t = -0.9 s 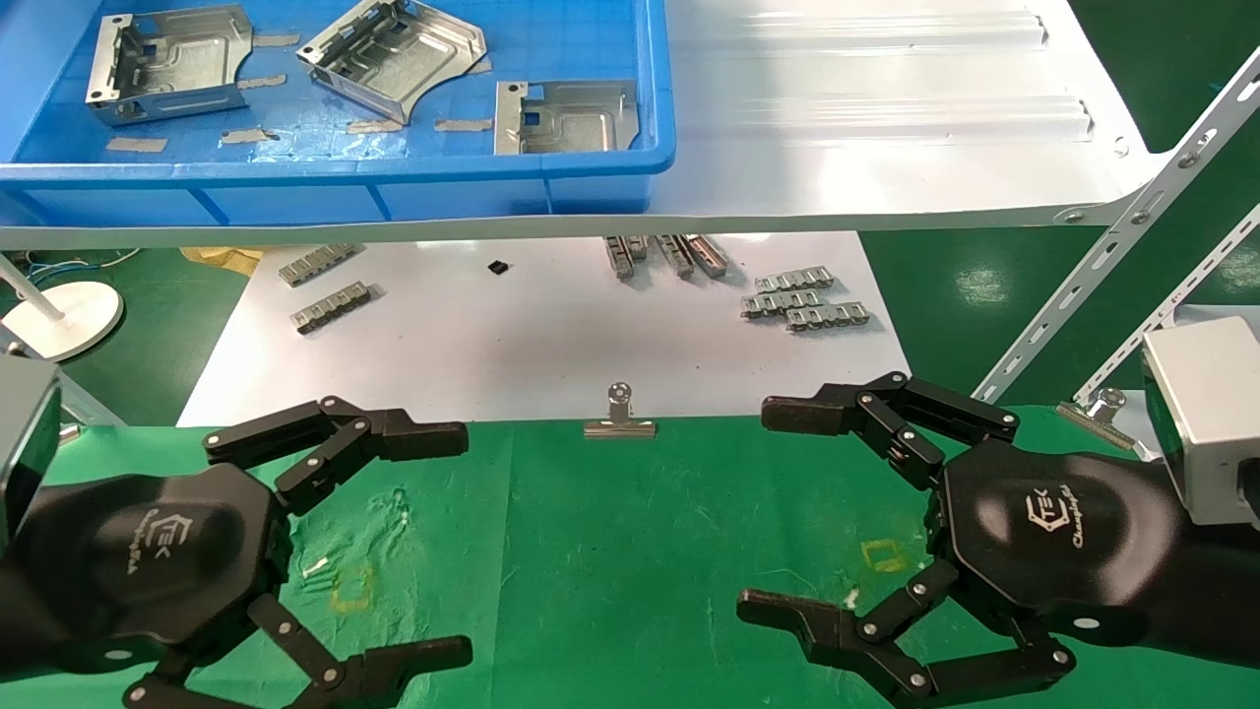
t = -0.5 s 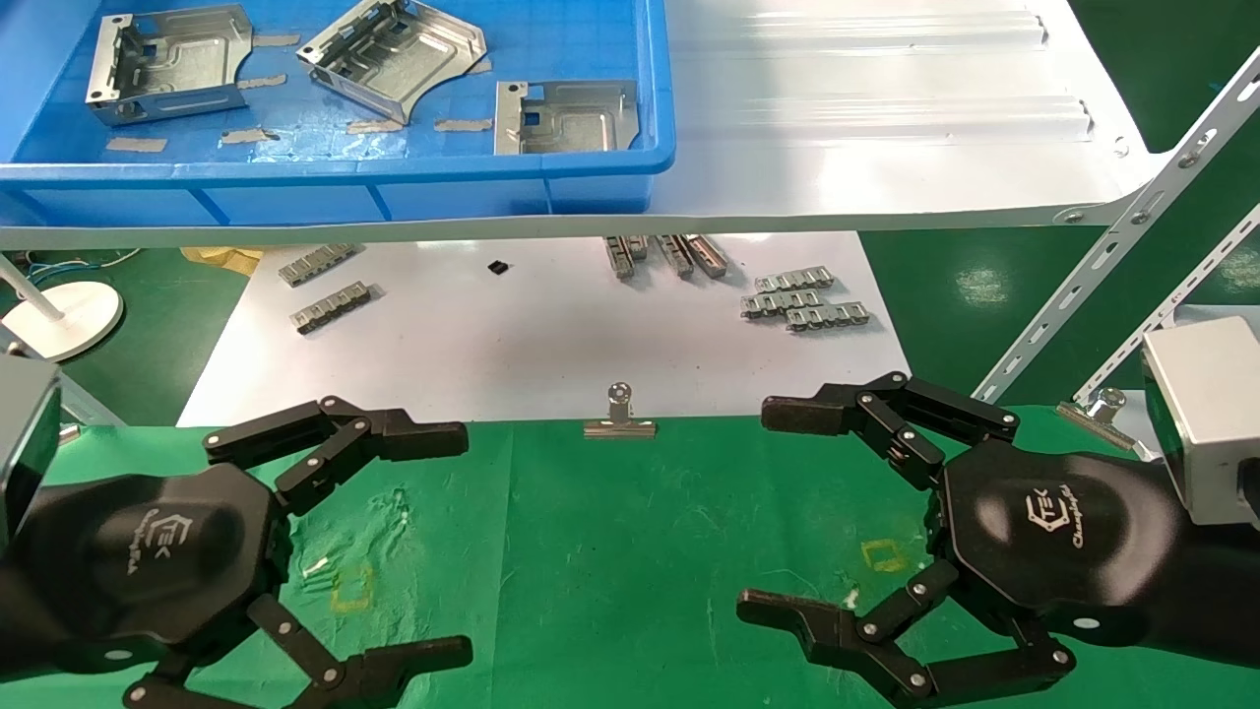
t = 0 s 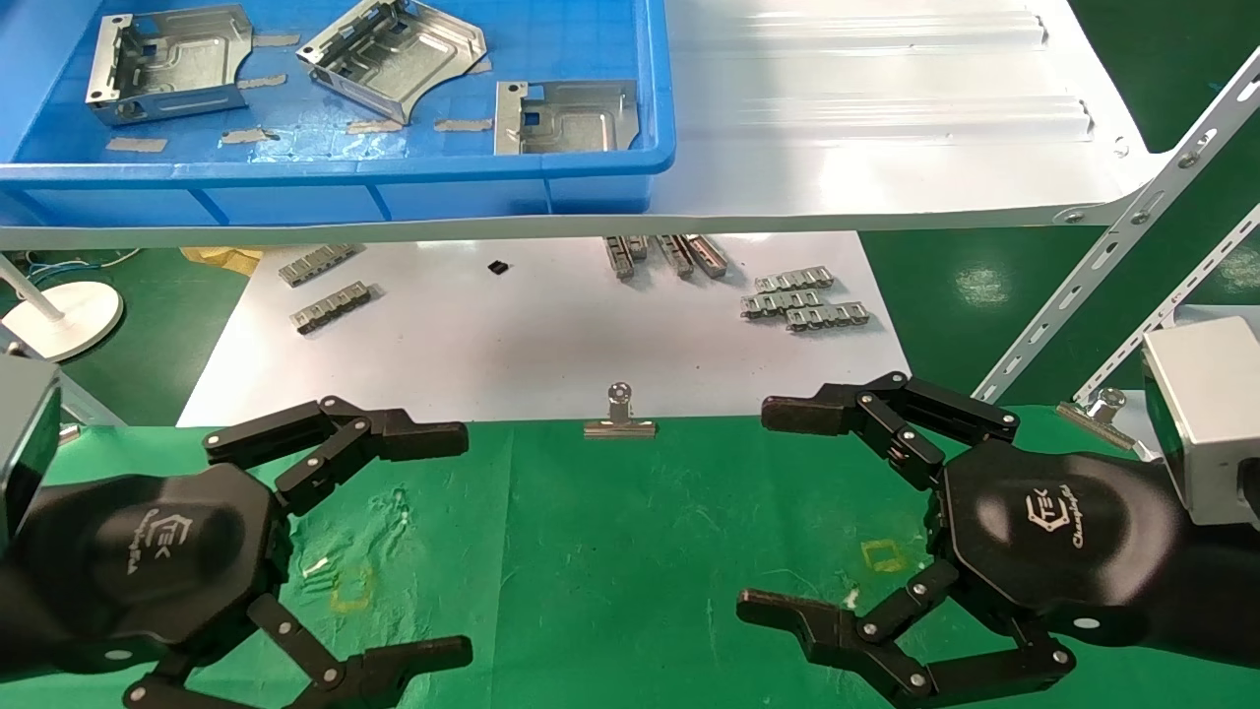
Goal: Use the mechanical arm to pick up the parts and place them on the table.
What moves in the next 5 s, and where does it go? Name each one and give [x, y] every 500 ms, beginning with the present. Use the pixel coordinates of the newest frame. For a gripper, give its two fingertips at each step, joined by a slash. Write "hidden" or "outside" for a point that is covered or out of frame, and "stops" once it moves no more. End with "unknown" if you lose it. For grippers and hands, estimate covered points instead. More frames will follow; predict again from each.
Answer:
silver sheet-metal bracket: [394, 57] [394, 57] [394, 57] [394, 57] [394, 57] [394, 57] [394, 57] [394, 57] [405, 62] [432, 75] [460, 87]
robot's left gripper: [472, 612]/[466, 441] [472, 612]/[466, 441] [472, 612]/[466, 441] [472, 611]/[465, 440] [469, 346]/[439, 209] [493, 22]/outside [455, 14]/outside [417, 37]/outside [388, 14]/outside outside outside
robot's right gripper: [819, 579]/[822, 429] [813, 571]/[817, 434] [796, 539]/[800, 454] [788, 507]/[789, 480] [787, 497]/[788, 489] [787, 497]/[788, 489] [787, 497]/[788, 489] [788, 505]/[789, 482] [794, 534]/[798, 458] [811, 567]/[815, 436] [819, 579]/[822, 430]

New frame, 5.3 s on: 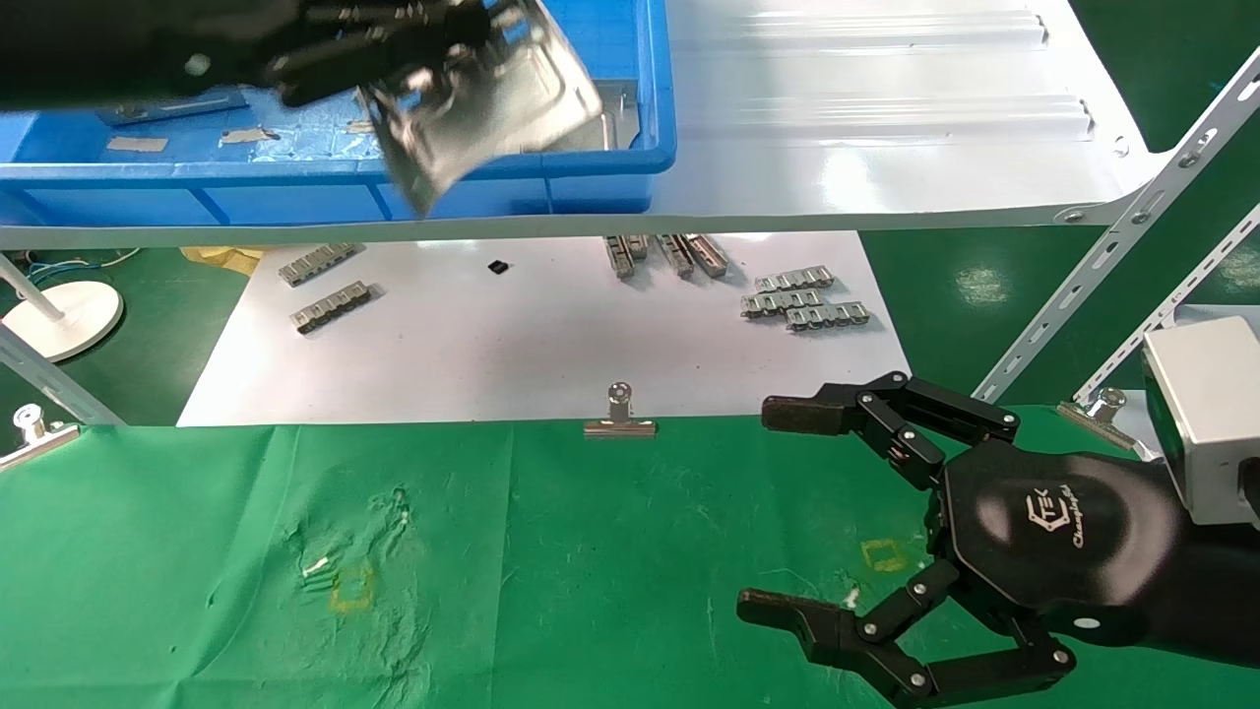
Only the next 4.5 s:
silver sheet-metal bracket: [476, 95] [383, 365] [341, 574] [338, 588] [347, 584] stops
robot's left gripper: outside [404, 301]/[402, 285] [377, 498]/[378, 484] [371, 521]/[372, 505] [365, 514]/[363, 475] [360, 541]/[356, 466] [388, 532]/[378, 436] [425, 518]/[409, 413] [451, 525]/[434, 404] [469, 582]/[458, 426]

